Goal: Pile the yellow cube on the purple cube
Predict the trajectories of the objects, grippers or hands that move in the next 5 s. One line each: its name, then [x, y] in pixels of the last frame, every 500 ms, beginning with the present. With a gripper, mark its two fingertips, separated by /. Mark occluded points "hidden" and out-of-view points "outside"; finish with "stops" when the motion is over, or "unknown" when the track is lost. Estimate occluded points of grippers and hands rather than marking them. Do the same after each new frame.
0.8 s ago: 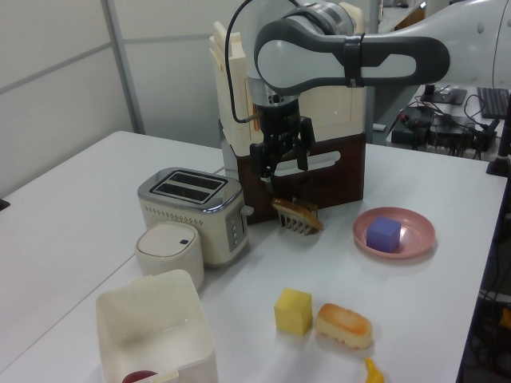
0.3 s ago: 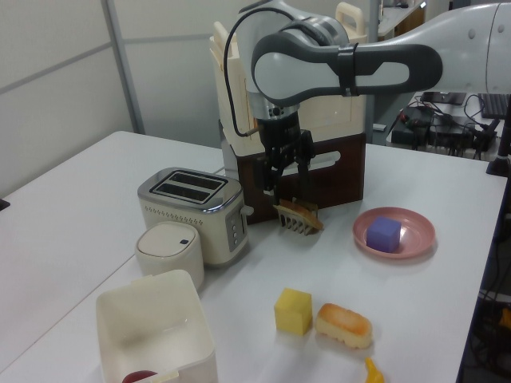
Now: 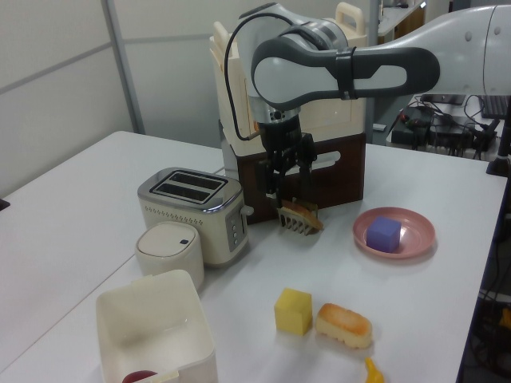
yellow cube: [293, 311] [293, 311] [293, 311] [293, 311] [293, 314] [306, 278] [344, 228] [375, 210] [390, 210] [389, 215] [389, 215]
gripper: [307, 186]/[279, 206] [313, 215]/[288, 237] [314, 241]/[292, 266] [303, 272]/[283, 300] [297, 301]/[281, 332] [304, 282]/[294, 300] [350, 212]/[340, 225] [383, 199]/[374, 210] [393, 204]/[385, 215] [396, 196]/[382, 215] [381, 160]/[366, 177]

